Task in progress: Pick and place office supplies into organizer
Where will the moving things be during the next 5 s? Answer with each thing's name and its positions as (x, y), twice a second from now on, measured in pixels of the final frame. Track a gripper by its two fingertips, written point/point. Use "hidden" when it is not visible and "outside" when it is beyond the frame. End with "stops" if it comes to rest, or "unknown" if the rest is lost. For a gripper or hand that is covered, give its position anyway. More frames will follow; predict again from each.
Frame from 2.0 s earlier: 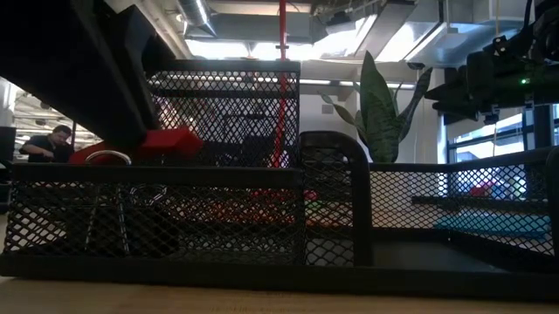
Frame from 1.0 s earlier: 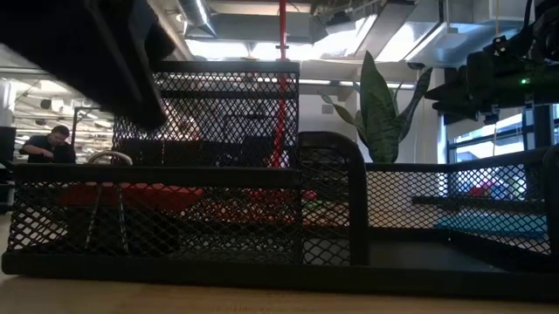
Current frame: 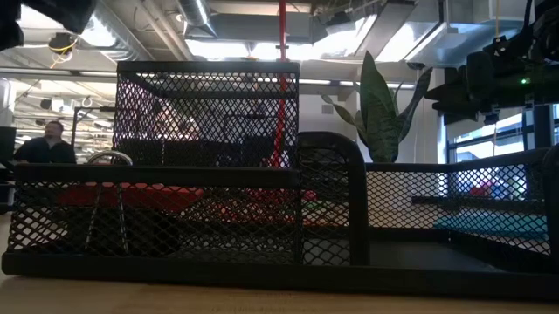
black pen: hidden hidden hidden hidden hidden hidden hidden hidden hidden (111, 109) (205, 45)
left gripper: outside (9, 83)/(23, 88) (0, 113)/(3, 106) (0, 156)/(0, 153) (0, 190)/(1, 184) (0, 210)/(2, 203) (0, 220)/(1, 214) (0, 219)/(0, 215) (42, 183)/(46, 179) (149, 93)/(160, 88) (225, 13)/(235, 8)

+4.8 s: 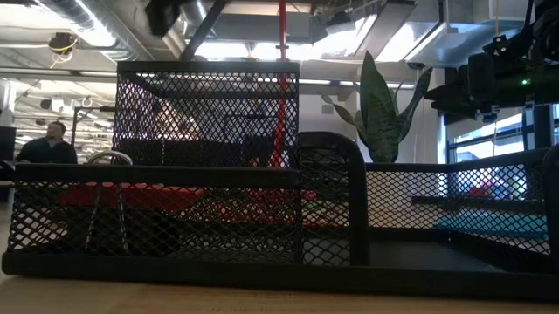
black pen: (203, 31) (208, 66) (213, 100) (224, 108) (228, 133) (229, 140) stops
left gripper: (215, 4)/(225, 0) (240, 27)/(248, 19) (266, 49)/(271, 38) (267, 72)/(268, 59) (266, 57)/(264, 30) (184, 80)/(199, 69) (147, 129)/(161, 122) (142, 166)/(163, 160) (140, 184)/(162, 179) (138, 207)/(161, 202) (145, 222)/(162, 218)

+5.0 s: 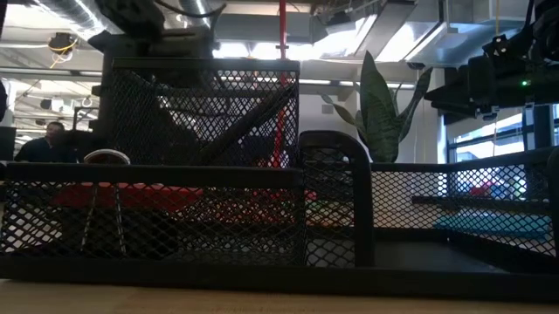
black pen: hidden hidden hidden hidden (206, 75) (209, 5) (222, 41) (235, 77) (248, 113) (239, 125) (234, 132)
left gripper: (145, 222)/(162, 218) (152, 223)/(161, 221) (152, 217)/(160, 214) (150, 183)/(158, 181) (222, 61)/(231, 56) (220, 0)/(230, 0) (242, 23)/(249, 19) (263, 45)/(268, 37) (285, 68)/(286, 56) (215, 73)/(223, 62) (144, 107)/(161, 100)

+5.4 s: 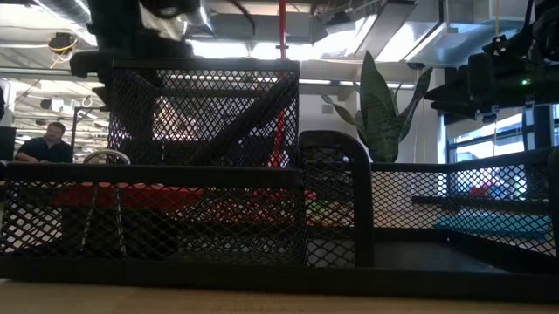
black pen: hidden hidden hidden hidden hidden hidden hidden hidden hidden (211, 35) (219, 78)
left gripper: (131, 159)/(152, 154) (136, 190)/(157, 186) (141, 209)/(160, 205) (146, 218)/(162, 215) (152, 222)/(161, 219) (150, 216)/(158, 213) (156, 179)/(165, 176) (180, 110)/(189, 108) (204, 41)/(214, 41) (232, 7)/(243, 4) (269, 29)/(278, 20)

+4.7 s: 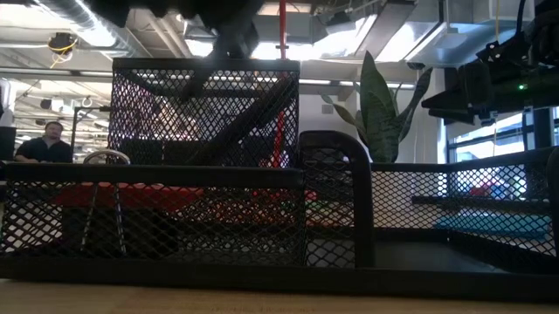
black pen: (219, 50) (218, 97) (231, 105) (229, 125) stops
left gripper: (246, 13)/(257, 8) (285, 39)/(292, 28) (286, 60)/(292, 46) (281, 68)/(290, 41) (230, 21)/(246, 7) (218, 59)/(264, 31) (208, 80)/(251, 78) (201, 105)/(242, 105) (179, 116)/(227, 110) (172, 120)/(224, 107) (172, 119)/(224, 107)
right gripper: (422, 104)/(429, 113) (422, 104)/(429, 113) (422, 104)/(429, 113) (422, 104)/(429, 113) (422, 104)/(429, 113) (422, 104)/(429, 113) (422, 103)/(429, 112) (428, 60)/(432, 72) (403, 41)/(398, 50) (399, 77)/(419, 88) outside

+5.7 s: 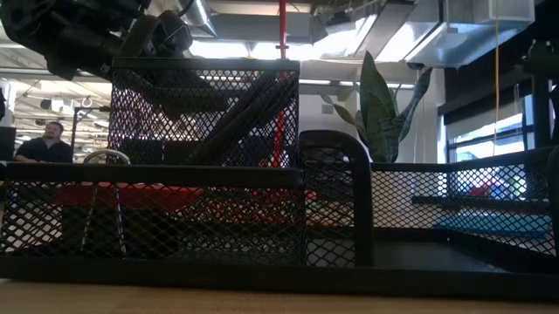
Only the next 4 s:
blue sticky note pad: (493, 224) (493, 224) (493, 224) (493, 224) (493, 224) (492, 224) (489, 223) (486, 222) (481, 219)
left gripper: (172, 119)/(224, 106) (172, 119)/(224, 106) (172, 119)/(224, 106) (172, 121)/(225, 110) (171, 123)/(225, 114) stops
right gripper: outside outside (502, 194)/(543, 202) (497, 189)/(538, 206) (493, 185)/(535, 210) (494, 187)/(534, 217) (501, 196)/(533, 225) (506, 201)/(534, 226) (518, 209)/(529, 223)

